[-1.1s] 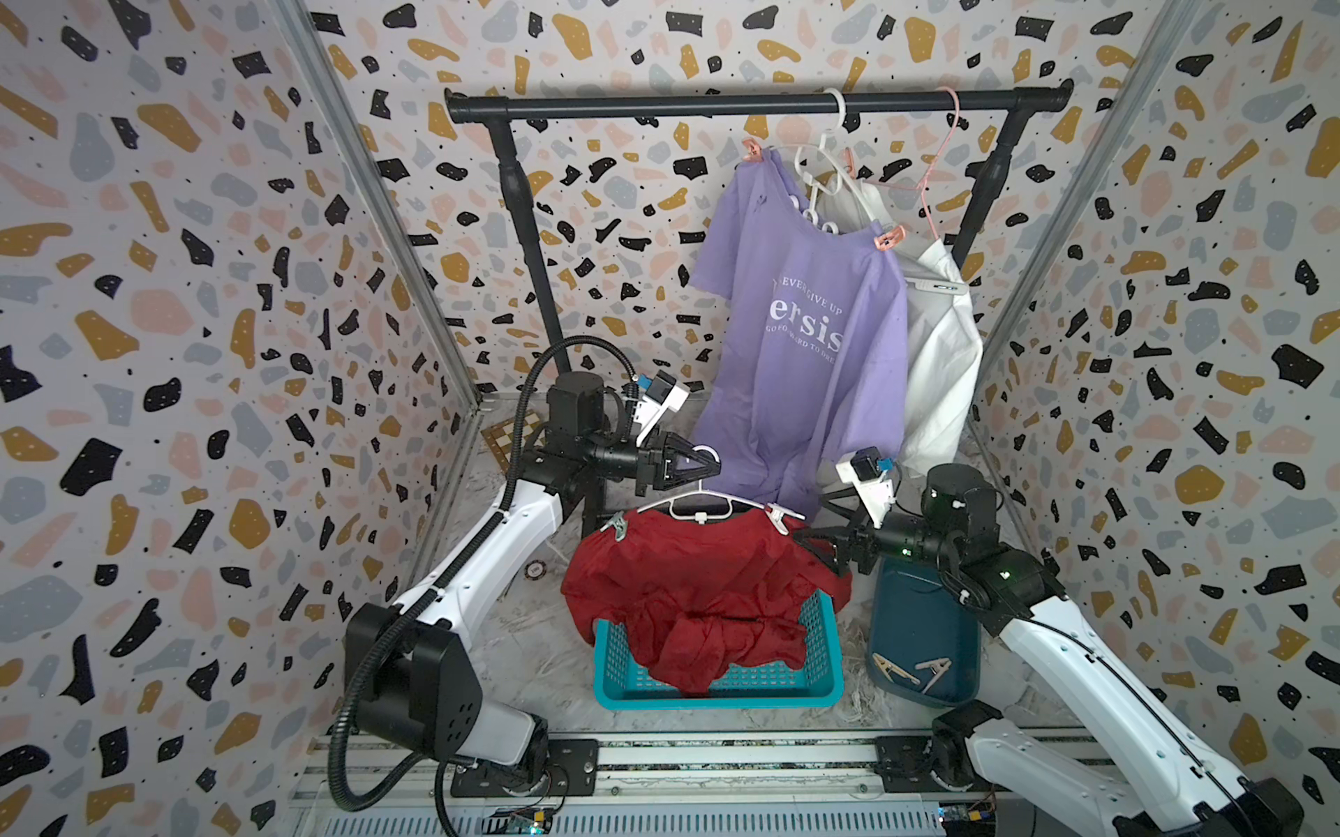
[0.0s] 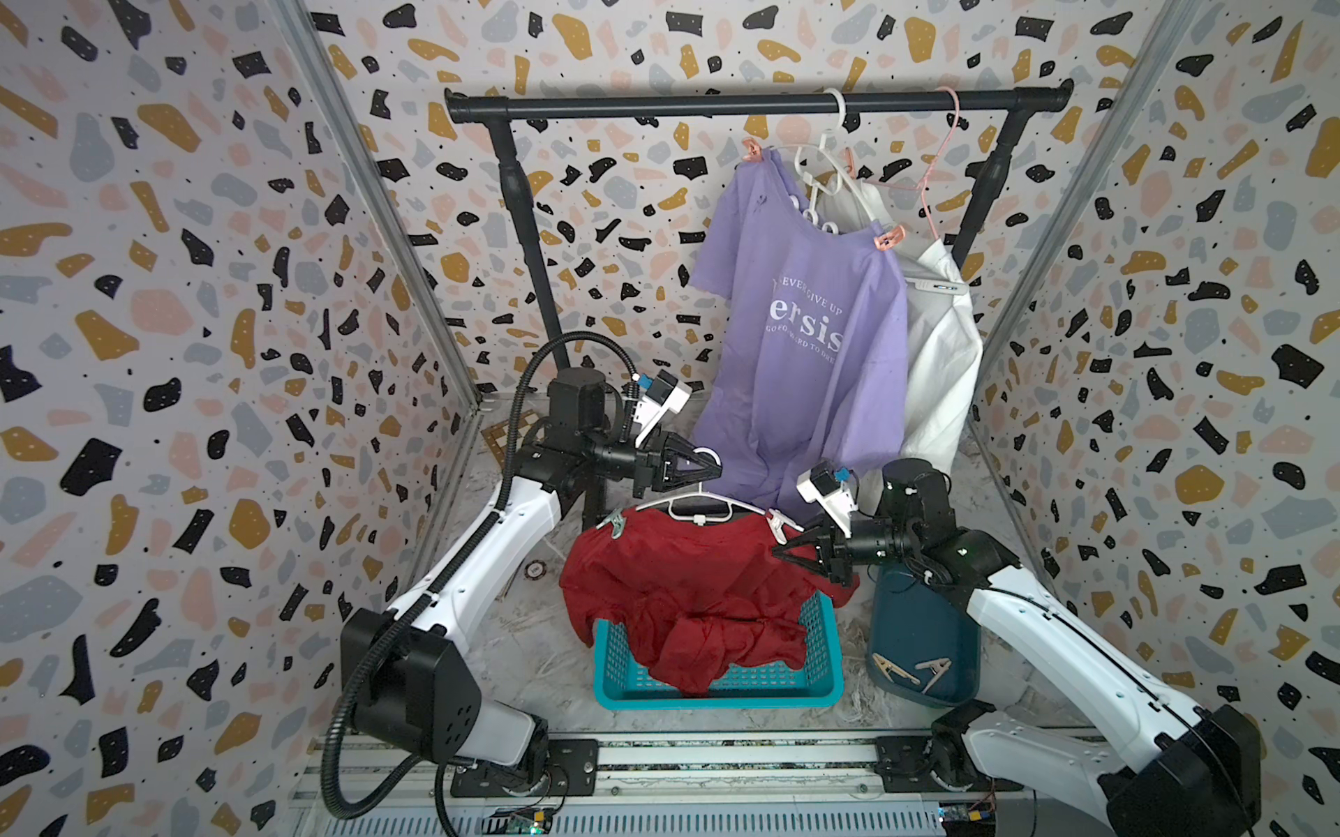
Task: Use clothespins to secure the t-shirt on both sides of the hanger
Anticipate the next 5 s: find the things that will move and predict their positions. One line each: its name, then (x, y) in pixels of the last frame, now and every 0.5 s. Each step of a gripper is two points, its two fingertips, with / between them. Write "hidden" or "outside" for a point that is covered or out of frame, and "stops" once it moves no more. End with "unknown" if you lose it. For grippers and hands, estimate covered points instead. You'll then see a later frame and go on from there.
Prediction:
red t-shirt: (703, 590) (703, 578) (711, 558) (724, 516) (722, 451) (719, 398) (716, 374) (707, 362) (702, 374) (706, 380) (711, 383)
white plastic hanger: (701, 496) (708, 472) (716, 437) (724, 361) (731, 270) (739, 202) (738, 168) (727, 153) (709, 167) stops
mint green clothespin: (613, 523) hidden hidden (647, 362) (651, 265) (655, 194) (655, 158) (649, 142) (637, 160) stops
white clothespin: (779, 527) (780, 505) (779, 470) (779, 398) (787, 318) (795, 261) (789, 230) (774, 213) (757, 219) stops
robot's left gripper: (721, 471)/(721, 472) (708, 439)/(724, 465) (647, 408)/(689, 433) (624, 454)/(670, 471) (629, 476)/(672, 490) (638, 475)/(679, 491) (639, 478)/(680, 493) (642, 480)/(681, 496) (656, 478)/(694, 492) (674, 474)/(713, 483) (724, 476)/(761, 485)
robot's right gripper: (772, 553)/(773, 547) (775, 546)/(776, 544) (782, 498)/(784, 496) (778, 433)/(781, 431) (781, 347)/(784, 346) (787, 297)/(791, 297) (790, 259)/(794, 259) (769, 243)/(773, 243) (752, 251)/(762, 250) (737, 271)/(788, 260) (773, 404)/(822, 389)

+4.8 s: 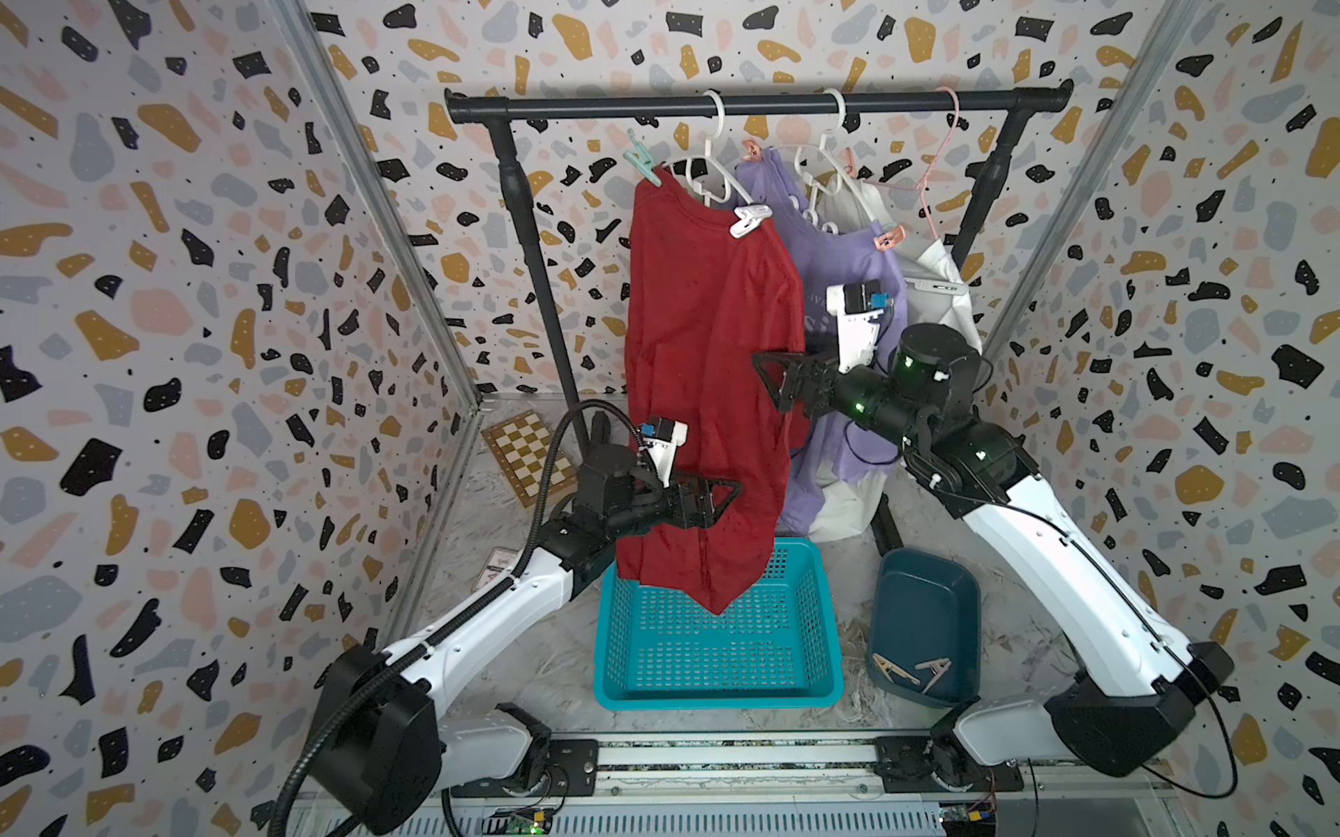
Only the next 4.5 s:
red t-shirt: (710, 383) (712, 383) (692, 347) (709, 350) stops
mint green clothespin: (643, 163) (643, 163) (628, 143) (648, 140) (665, 139) (665, 140) (652, 143) stops
white clothespin: (750, 220) (750, 220) (746, 229) (736, 230) (719, 230) (720, 230) (732, 230) stops
robot's left gripper: (702, 478)/(739, 486) (740, 463)/(776, 470) (720, 398)/(755, 401) (702, 416)/(738, 421) (613, 457)/(663, 471) (539, 515)/(593, 520) (533, 524)/(585, 526) (519, 518)/(572, 513) (513, 532)/(565, 524) (514, 533)/(566, 525)
robot's right gripper: (753, 355)/(802, 341) (814, 452)/(864, 437) (835, 492)/(885, 479) (846, 499)/(901, 492) (883, 506)/(940, 508) (902, 519)/(957, 526) (894, 524)/(949, 529) (882, 508)/(935, 511) stops

